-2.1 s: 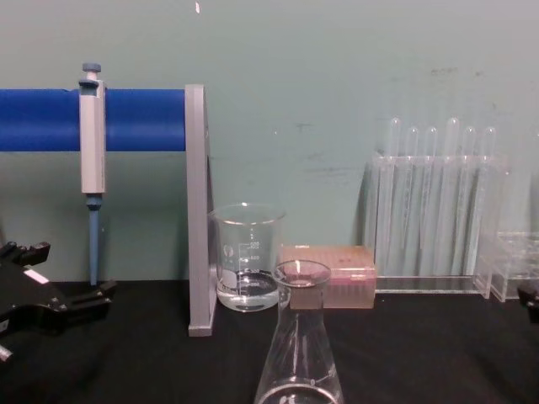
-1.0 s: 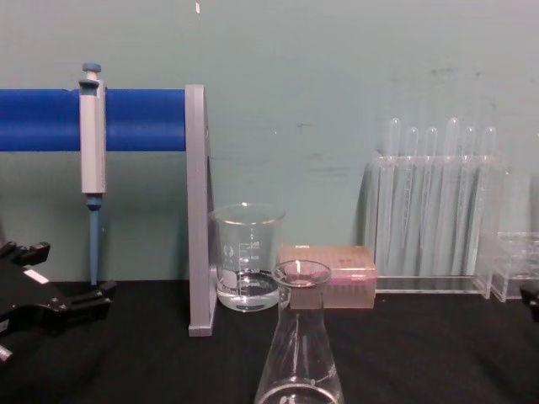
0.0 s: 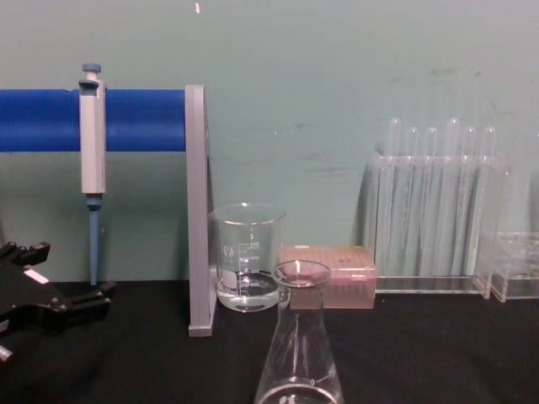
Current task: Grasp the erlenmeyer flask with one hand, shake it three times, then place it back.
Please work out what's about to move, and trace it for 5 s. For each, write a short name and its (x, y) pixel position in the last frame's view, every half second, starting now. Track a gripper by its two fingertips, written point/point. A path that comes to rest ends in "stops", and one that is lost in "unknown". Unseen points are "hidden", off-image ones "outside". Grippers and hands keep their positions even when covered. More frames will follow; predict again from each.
robot's right gripper: outside (524, 304)/outside (466, 310)/(513, 266) (412, 326)/(455, 279) (371, 332)/(412, 285) (338, 333)/(378, 287) (304, 332)/(343, 286) (277, 331)/(316, 284) (266, 322)/(306, 279) stops

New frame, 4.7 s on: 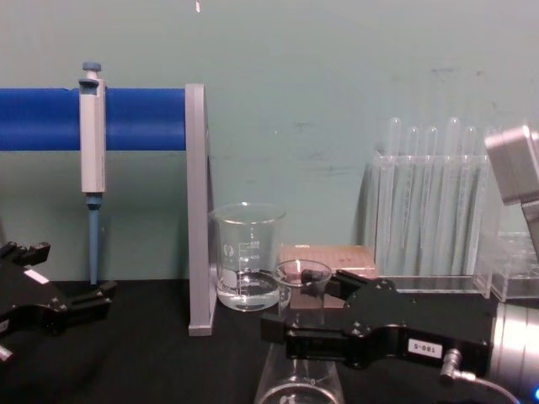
glass erlenmeyer flask: (300, 364) (300, 364) (300, 364) (300, 364) (300, 363) (301, 363) (301, 363) (296, 324) (288, 284) (291, 278) (308, 271)
robot's right gripper: (263, 320)/(303, 277) (263, 320)/(303, 277) (263, 320)/(303, 277) (264, 318)/(301, 279) (273, 308)/(292, 287) (274, 307)/(292, 287) (274, 307)/(292, 287) (273, 269)/(292, 250) (267, 220)/(287, 203) (262, 218)/(282, 201) (287, 208)/(309, 193)

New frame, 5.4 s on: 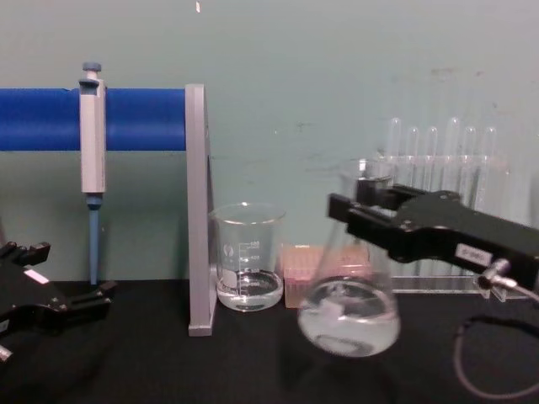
glass erlenmeyer flask: (352, 260) (459, 246) (403, 254) (347, 262) (264, 284) (281, 277) (376, 256) (486, 255) (491, 256) (420, 259) (329, 272)
robot's right gripper: (338, 199)/(362, 187) (445, 186)/(473, 177) (453, 188)/(481, 178) (331, 199)/(356, 186) (233, 218)/(258, 202) (237, 214)/(262, 199) (359, 189)/(383, 178) (495, 193)/(524, 185) (500, 192)/(529, 184) (404, 194)/(430, 184) (305, 203)/(330, 191)

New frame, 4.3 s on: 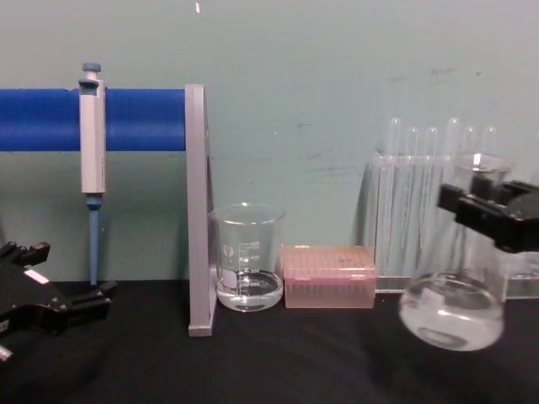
glass erlenmeyer flask: (456, 254) (366, 267) (275, 279) (248, 287) (251, 309) (264, 334) (269, 350) (271, 359) (273, 364) stops
robot's right gripper: (447, 192)/(474, 183) (341, 200)/(365, 189) (251, 211)/(276, 198) (222, 218)/(248, 203) (221, 241)/(246, 225) (234, 268)/(257, 251) (237, 286)/(259, 268) (237, 296)/(260, 277) (239, 305)/(261, 286) (240, 309)/(263, 291) (243, 312)/(266, 294)

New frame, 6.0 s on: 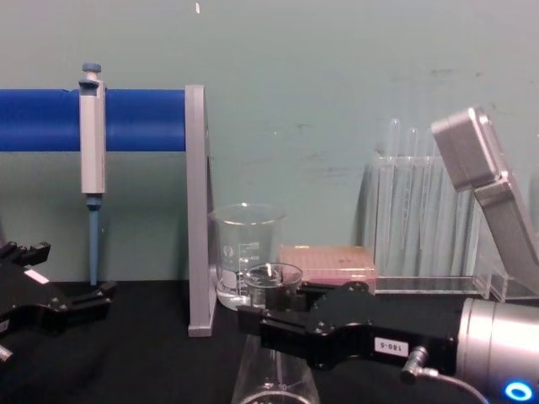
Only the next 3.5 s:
robot's right gripper: (244, 314)/(266, 295) (233, 325)/(275, 289) (231, 327)/(279, 286) (236, 328)/(283, 285) (292, 347)/(337, 302) (395, 288)/(448, 258) (426, 268)/(486, 249) (423, 274)/(480, 258)

